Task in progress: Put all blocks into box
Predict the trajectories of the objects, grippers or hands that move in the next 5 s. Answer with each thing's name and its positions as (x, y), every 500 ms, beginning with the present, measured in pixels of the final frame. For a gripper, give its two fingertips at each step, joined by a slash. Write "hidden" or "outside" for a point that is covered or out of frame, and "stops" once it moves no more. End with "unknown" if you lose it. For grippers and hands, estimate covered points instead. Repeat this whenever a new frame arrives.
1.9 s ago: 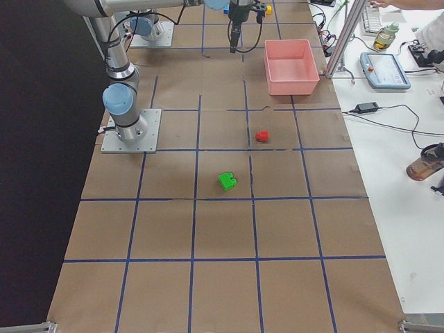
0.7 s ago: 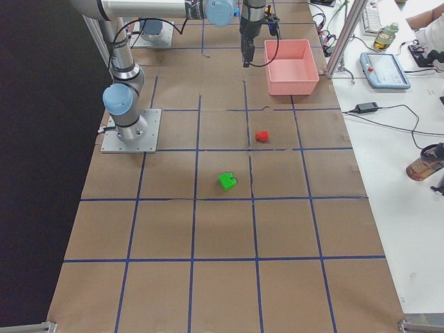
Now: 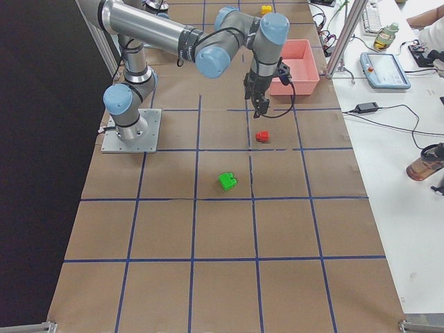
green block: (227, 181) (227, 181) (227, 181) (229, 180) (231, 179) (234, 178) (248, 154) (270, 115) (281, 90) (287, 76) (292, 61)
blue block: hidden hidden (231, 12) (239, 11) (251, 9) (263, 7) hidden hidden hidden hidden (282, 60)
robot's left gripper: outside (241, 2)/(235, 7) (237, 10)/(231, 14) (236, 12)/(232, 15) (246, 5)/(242, 9) (266, 3)/(262, 8) (282, 11)/(279, 17) (289, 34)/(287, 40) (289, 41)/(287, 48) (288, 22)/(287, 30) (272, 2)/(272, 9)
robot's right gripper: (248, 100)/(256, 118) (243, 138)/(253, 156) (238, 161)/(246, 179) (229, 168)/(238, 185) (224, 172)/(232, 190) (226, 175)/(232, 188) (250, 156)/(256, 169) (273, 110)/(277, 122) (282, 79)/(285, 91) (286, 64)/(287, 74) (293, 54)/(293, 64)

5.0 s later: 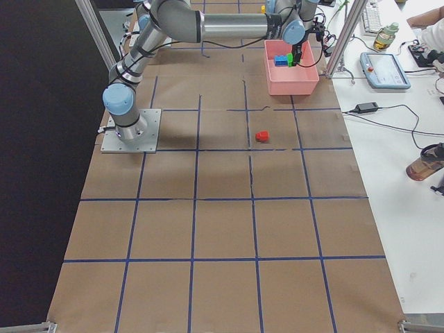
green block: (293, 60) (295, 71) (297, 79) hidden hidden hidden (302, 80) stops
red block: (262, 137) (262, 137) (262, 137) (262, 137) (262, 137) (262, 137) (262, 136) (263, 134) (267, 126) (278, 98) (288, 70)
yellow block: (266, 10) (266, 10) (267, 10) (267, 9) (268, 8) (272, 9) (282, 16) (285, 32) (287, 45) (286, 49) (285, 53)
robot's left gripper: (271, 1)/(271, 8) outside/(269, 5) outside/(269, 8) (268, 5)/(267, 13) (266, 9)/(266, 14) (271, 6)/(271, 11) (284, 15)/(284, 20) (287, 34)/(289, 40) (286, 38)/(289, 46) (279, 20)/(282, 28) (268, 5)/(269, 13)
robot's right gripper: (293, 55)/(294, 65) (292, 63)/(293, 73) (291, 57)/(292, 70) (287, 53)/(289, 66) (287, 82)/(291, 97) (272, 114)/(274, 130) (262, 128)/(263, 143) (261, 131)/(262, 143) (268, 128)/(269, 134) (286, 101)/(288, 107) (290, 70)/(291, 75)

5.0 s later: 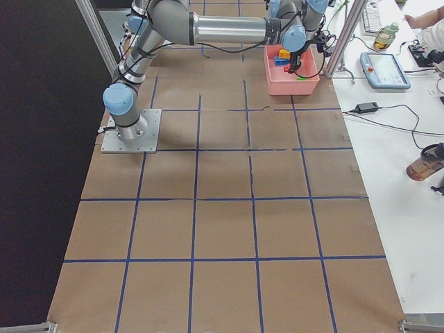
red block: (289, 68) (287, 69) (286, 69) (284, 68) (283, 69) (280, 71) (278, 73) (280, 70) (285, 67) (290, 63) (296, 60)
robot's left gripper: (266, 3)/(268, 11) outside/(257, 2) outside outside outside outside outside stops
robot's right gripper: (290, 68)/(290, 73) (287, 67)/(287, 73) (286, 64)/(287, 77) (284, 61)/(284, 74) (282, 60)/(284, 72) (281, 61)/(283, 73) (277, 64)/(278, 77) (277, 63)/(279, 76) (287, 55)/(289, 68) (289, 54)/(296, 66) (290, 54)/(301, 64)

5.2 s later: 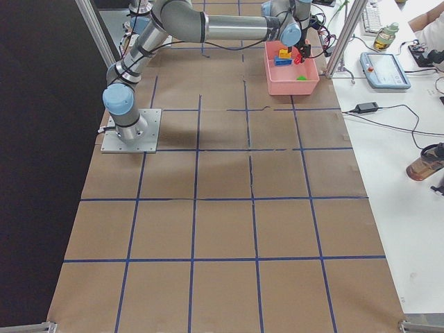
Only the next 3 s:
robot's right gripper: (290, 53)/(302, 62) (290, 53)/(305, 60) (290, 54)/(305, 60) (295, 57)/(309, 64) (279, 55)/(287, 67) (249, 47)/(249, 60) (240, 44)/(240, 57)

